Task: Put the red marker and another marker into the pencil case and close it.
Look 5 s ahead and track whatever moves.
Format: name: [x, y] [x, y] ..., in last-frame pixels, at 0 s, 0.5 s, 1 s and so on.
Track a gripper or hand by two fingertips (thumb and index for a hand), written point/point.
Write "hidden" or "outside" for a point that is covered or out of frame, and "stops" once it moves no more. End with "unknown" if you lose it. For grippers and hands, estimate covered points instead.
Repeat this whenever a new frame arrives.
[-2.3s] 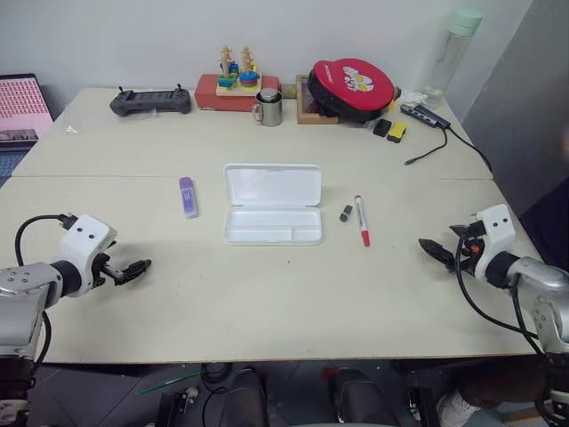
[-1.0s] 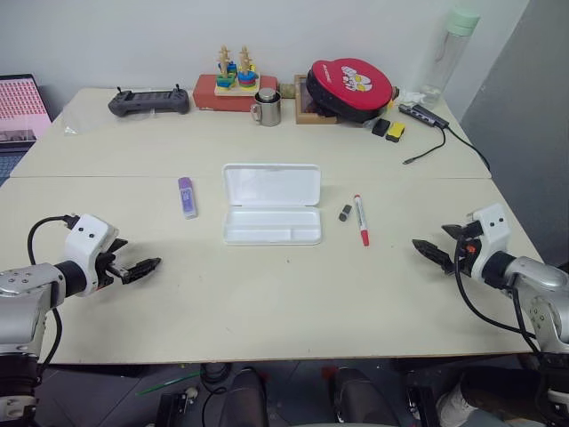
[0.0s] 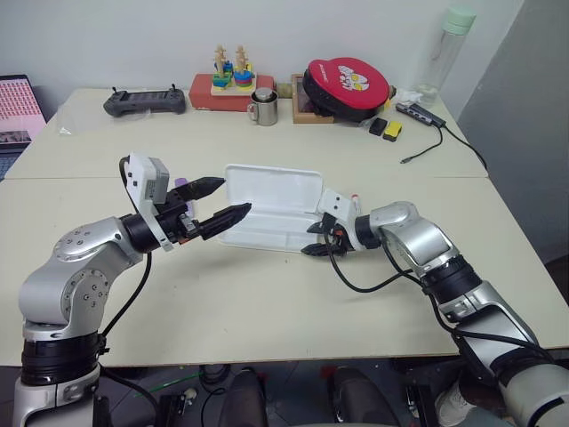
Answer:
white plastic pencil case: [271, 208] [277, 206] [274, 218] [269, 225] [265, 230] stops
red and white marker: [362, 221] [362, 221] [362, 221] [362, 221] [362, 221] [362, 221] [365, 221] [365, 167] [292, 217] [263, 241] [265, 241]
left gripper: [252, 206]/[226, 181] [251, 203]/[225, 178] [233, 215]/[209, 185] [255, 218]/[235, 185] [289, 217]/[272, 184] [301, 214]/[287, 181] [308, 210]/[293, 175] [303, 197]/[287, 162] [240, 223]/[219, 194] [210, 224]/[185, 201] [192, 183]/[160, 175]
right gripper: [300, 251]/[307, 231] [296, 249]/[298, 241] [298, 261]/[299, 256] [313, 250]/[325, 239] [332, 232]/[357, 215] [349, 230]/[373, 222] [362, 233]/[373, 230] [369, 189]/[380, 185] [305, 228]/[310, 220] [276, 248]/[278, 236] [265, 230]/[272, 199]
human hand: outside outside outside outside [556, 264]/[565, 272] [539, 252]/[546, 263] outside outside outside outside outside

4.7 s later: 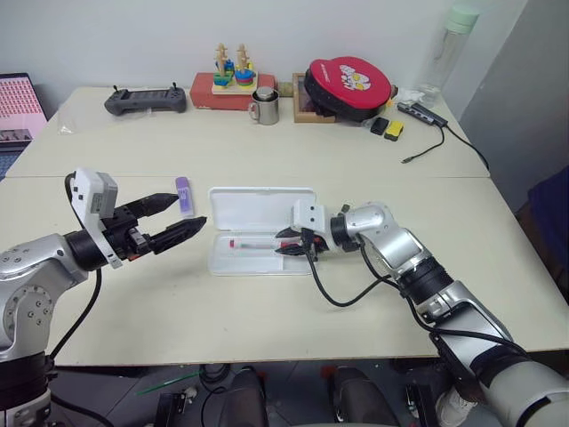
purple highlighter: [188, 197] [188, 197] [191, 195] [191, 194] [187, 188] [189, 182] [236, 236] [251, 259] [255, 262] stops
left gripper: [207, 218]/[180, 197] [182, 159]/[148, 160] [208, 196]/[174, 198] [207, 199]/[176, 200] [195, 195]/[179, 195] [195, 190]/[181, 188] [233, 243]/[228, 230] [245, 266]/[244, 246] [255, 270]/[256, 241] [305, 222]/[293, 189] [323, 206]/[307, 171]
right gripper: [274, 251]/[276, 237] [259, 216]/[270, 173] [266, 167]/[291, 128] [270, 170]/[295, 130] [274, 169]/[299, 129] [280, 180]/[303, 137] [295, 224]/[312, 176] [299, 244]/[314, 198] [310, 227]/[330, 192] [332, 211]/[358, 202] [337, 214]/[353, 210]

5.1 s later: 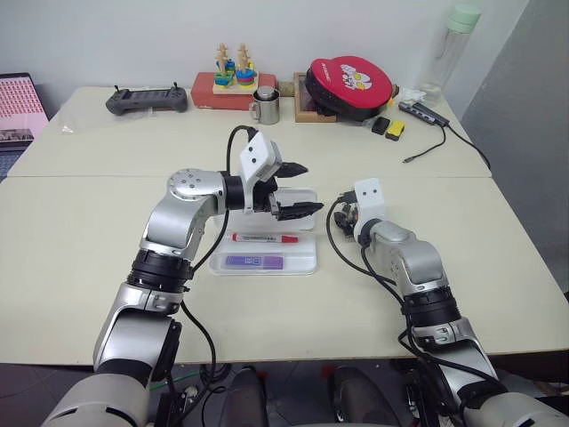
white plastic pencil case: [264, 231] [264, 231] [264, 231] [264, 231] [264, 231] [263, 231] [259, 232] [257, 232] [256, 233] [255, 243] [256, 251]
small dark grey eraser: [345, 213] [352, 199] [323, 221] [294, 258] [296, 259] [297, 261] [295, 261] [292, 262] stops
left gripper: [325, 205]/[309, 170] [323, 210]/[310, 173] [292, 232]/[287, 194] [275, 247]/[274, 209] [272, 244]/[270, 208] [259, 235]/[252, 201] [208, 206]/[186, 181] [189, 210]/[164, 188] [196, 213]/[174, 189] [211, 222]/[192, 196] [223, 225]/[205, 201]
right gripper: [337, 215]/[350, 211] [348, 205]/[358, 199] [322, 227]/[330, 219] [294, 263]/[300, 254] [294, 268]/[302, 248] [288, 250]/[301, 223] [270, 166]/[287, 144] [279, 170]/[284, 166] [276, 187]/[280, 183] [271, 218]/[275, 214] [283, 239]/[288, 234]

